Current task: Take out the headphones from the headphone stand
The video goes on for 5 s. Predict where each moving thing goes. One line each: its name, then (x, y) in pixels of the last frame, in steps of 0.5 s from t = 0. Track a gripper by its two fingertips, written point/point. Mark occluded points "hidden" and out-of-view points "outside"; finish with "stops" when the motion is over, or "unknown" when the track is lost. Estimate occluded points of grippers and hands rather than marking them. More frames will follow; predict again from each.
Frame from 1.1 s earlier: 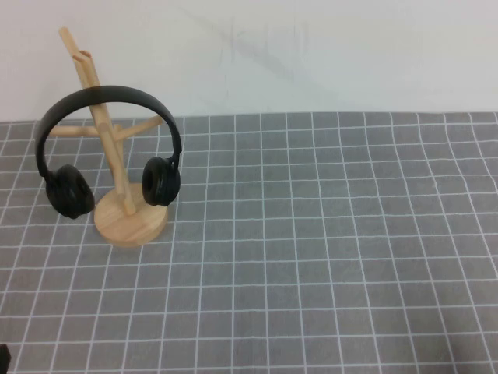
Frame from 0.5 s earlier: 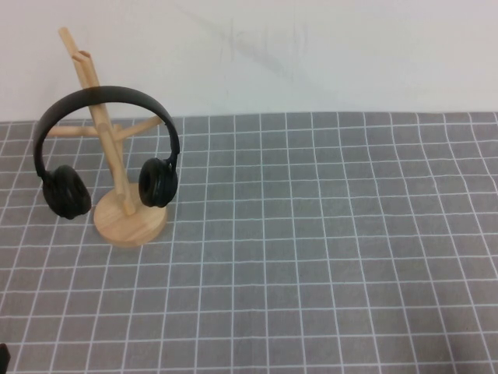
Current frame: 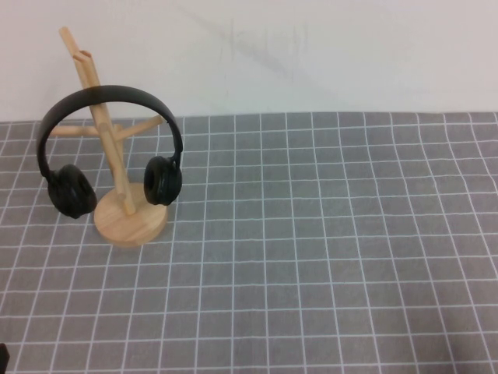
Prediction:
black headphones: (111, 151) (110, 152) (109, 152) (109, 152) (109, 152) (108, 152) (108, 152) (107, 150) (107, 149) (140, 180) (193, 232)
black robot gripper: outside outside outside (0, 148)/(39, 193) (8, 125)/(56, 178) (22, 86)/(85, 153) (21, 85)/(90, 147) (20, 78)/(86, 132) (38, 86)/(72, 116) (70, 119)/(84, 131) (105, 154)/(119, 164)

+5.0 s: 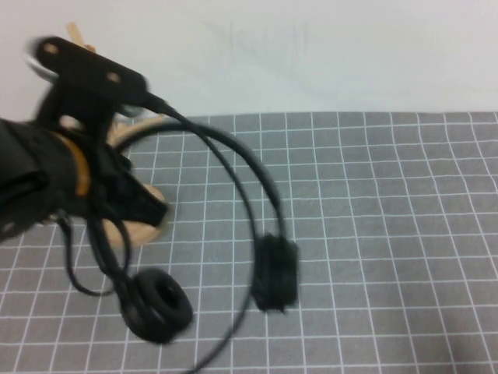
black headphones: (193, 232) (260, 296) (259, 270) (261, 265) (259, 266) (257, 266) stops
black robot gripper: (105, 154)/(119, 164) (198, 218)/(212, 228) (204, 213)/(216, 221) (208, 210)/(220, 218) (199, 205)/(226, 217) (183, 191)/(234, 210) (167, 178)/(243, 203) (82, 190)/(193, 216) (39, 212)/(117, 226) outside outside

